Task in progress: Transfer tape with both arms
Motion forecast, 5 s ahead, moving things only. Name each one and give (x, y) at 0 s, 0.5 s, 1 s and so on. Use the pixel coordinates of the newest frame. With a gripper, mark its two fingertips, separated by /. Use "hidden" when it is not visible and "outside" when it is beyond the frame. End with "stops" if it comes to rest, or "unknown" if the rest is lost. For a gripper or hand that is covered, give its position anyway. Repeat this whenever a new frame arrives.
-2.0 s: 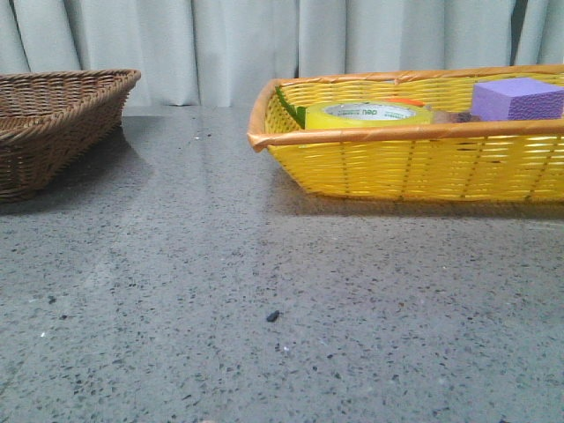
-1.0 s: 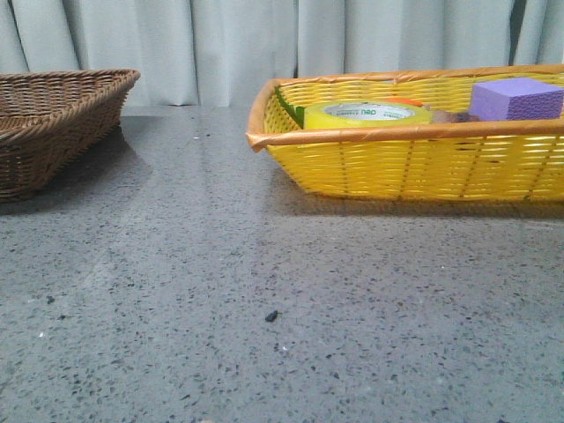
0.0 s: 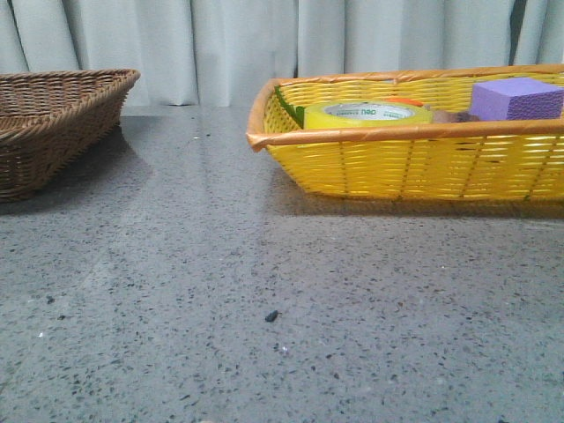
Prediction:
yellow tape roll: (368, 131) (368, 131) (368, 131) (368, 131) (368, 131) (368, 131) (368, 131) (368, 131) (368, 131) (374, 131) (353, 118)
right gripper: outside outside outside outside outside outside (360, 41)/(423, 45) (317, 99)/(373, 96) (311, 135)/(363, 130) (317, 145)/(355, 140) (293, 130)/(313, 125)

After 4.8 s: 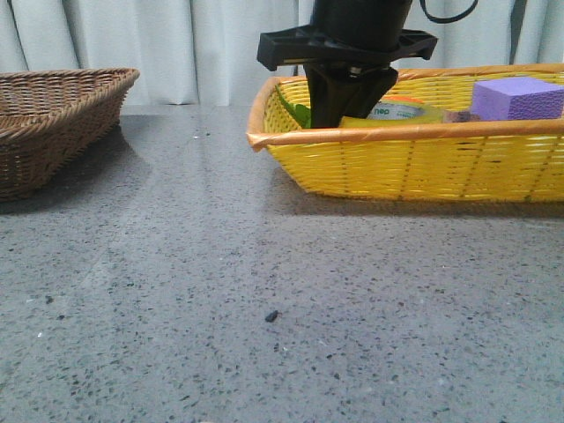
yellow tape roll: (382, 130) (305, 97) (229, 64) (164, 55) (147, 142) (144, 178) (140, 187) stops
left gripper: outside outside outside outside outside outside outside outside outside (121, 54)/(60, 49) (180, 149)/(122, 136)
right gripper: (326, 145)/(345, 141) (239, 105)/(260, 98) (153, 65)/(175, 54) (80, 54)/(105, 41) (70, 156)/(104, 138) (68, 189)/(109, 168) (65, 185)/(116, 166) outside outside outside outside

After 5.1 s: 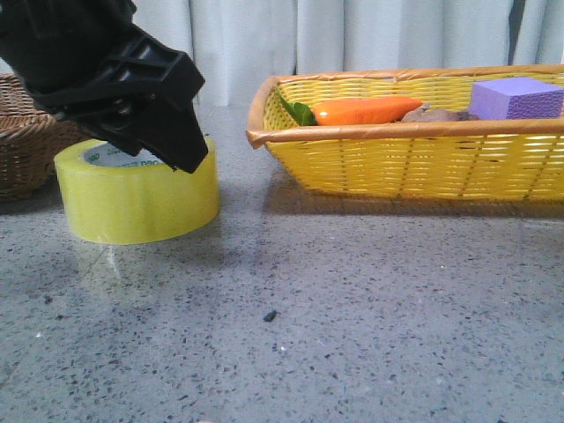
yellow tape roll: (138, 188) (136, 187) (125, 186) (129, 129) (71, 38) (15, 55) (2, 116) (5, 123) stops
left gripper: (194, 170)/(137, 156) (198, 200)/(148, 186) (190, 196)/(159, 184) (196, 134)/(172, 124) outside outside (27, 107)/(8, 102) (35, 96)/(12, 91) (18, 26)/(0, 16) outside outside

